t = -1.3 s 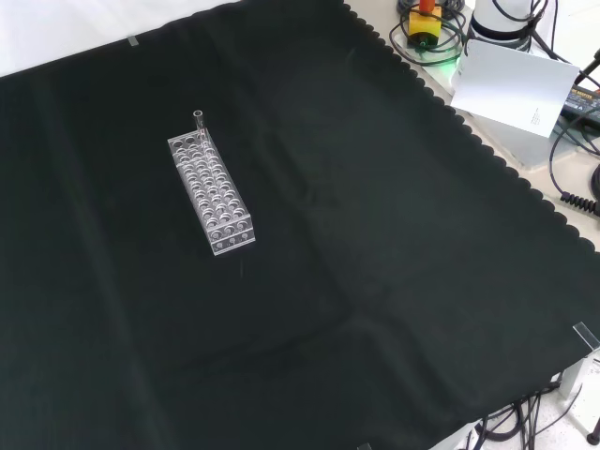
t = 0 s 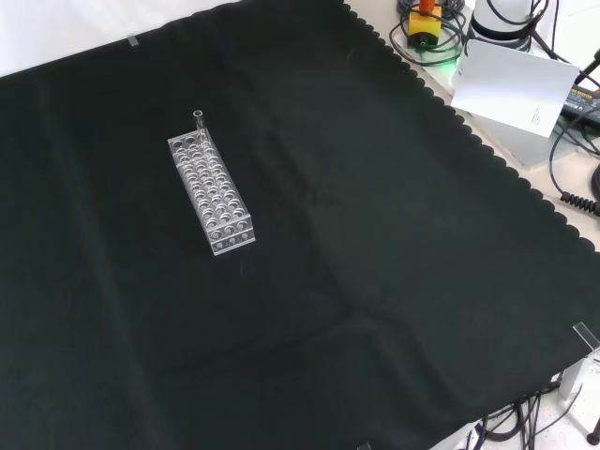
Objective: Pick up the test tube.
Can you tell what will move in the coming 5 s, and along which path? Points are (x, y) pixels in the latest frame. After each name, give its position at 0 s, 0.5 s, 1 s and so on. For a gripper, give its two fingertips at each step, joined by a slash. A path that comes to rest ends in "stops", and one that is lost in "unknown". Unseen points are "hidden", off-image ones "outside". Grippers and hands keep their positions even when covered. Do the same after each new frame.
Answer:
robot gripper: outside outside (183, 31)/(274, 43) (157, 71)/(240, 78) (161, 84)/(235, 86) (165, 96)/(230, 95) (171, 108)/(227, 105) (177, 120)/(226, 116) (180, 129)/(225, 126) (185, 127)/(219, 122) (186, 126)/(211, 123)

